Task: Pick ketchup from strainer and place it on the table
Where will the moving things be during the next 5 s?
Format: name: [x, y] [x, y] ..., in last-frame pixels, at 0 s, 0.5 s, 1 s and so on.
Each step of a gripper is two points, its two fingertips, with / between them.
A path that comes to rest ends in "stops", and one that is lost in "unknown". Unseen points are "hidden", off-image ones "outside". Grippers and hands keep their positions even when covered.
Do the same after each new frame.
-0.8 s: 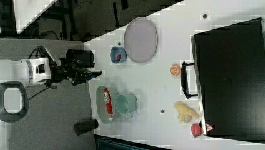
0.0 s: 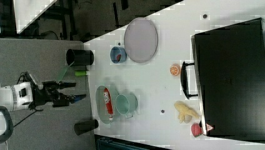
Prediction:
red ketchup bottle: [108, 102] [108, 102] [108, 102] [108, 102] [107, 103] [106, 104] [104, 105] [83, 103] [103, 92] [122, 81] [142, 72]
black robot gripper: [76, 85]/[86, 96] [83, 89]/[90, 97] [90, 94]/[95, 98] [97, 99]/[100, 99] [100, 99]/[103, 100] [104, 100]/[107, 101] [106, 101]/[108, 103] [86, 98]/[89, 99] [106, 88]/[110, 89] [126, 77]/[130, 79] [146, 68]/[150, 70]

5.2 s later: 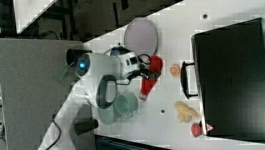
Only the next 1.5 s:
red ketchup bottle: [152, 76] [152, 82] [152, 88] [150, 88]
black robot gripper: [157, 73]/[161, 75] [155, 79]/[158, 80] [150, 82]/[154, 85] [118, 67]/[129, 76]

